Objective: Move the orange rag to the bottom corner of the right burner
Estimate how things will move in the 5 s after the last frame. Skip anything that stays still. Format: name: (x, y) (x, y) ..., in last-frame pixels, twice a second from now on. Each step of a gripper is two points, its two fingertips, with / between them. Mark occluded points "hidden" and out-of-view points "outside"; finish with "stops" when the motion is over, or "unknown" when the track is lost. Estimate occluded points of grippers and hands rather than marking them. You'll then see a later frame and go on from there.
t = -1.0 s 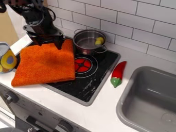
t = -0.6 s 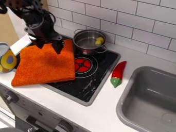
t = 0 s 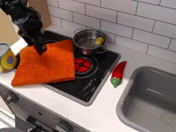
orange rag: (46, 63) (46, 63) (47, 64) (48, 65) (50, 66) (52, 71) (52, 71) (55, 77) (59, 81) (63, 84) (68, 88)
black robot gripper: (33, 46)/(40, 55) (31, 53)/(34, 64) (35, 58)/(37, 69) (36, 59)/(38, 71) (39, 62)/(41, 74) (42, 68)/(44, 80) (43, 68)/(45, 81) (51, 74)/(53, 87) (58, 78)/(59, 91) (63, 81)/(64, 94) (70, 85)/(71, 99)

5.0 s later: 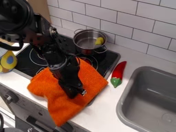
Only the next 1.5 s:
orange rag: (68, 88) (67, 95) stops
black robot gripper: (70, 85)/(71, 99) (68, 88)/(70, 102) (63, 79)/(69, 88) (56, 73)/(69, 77)

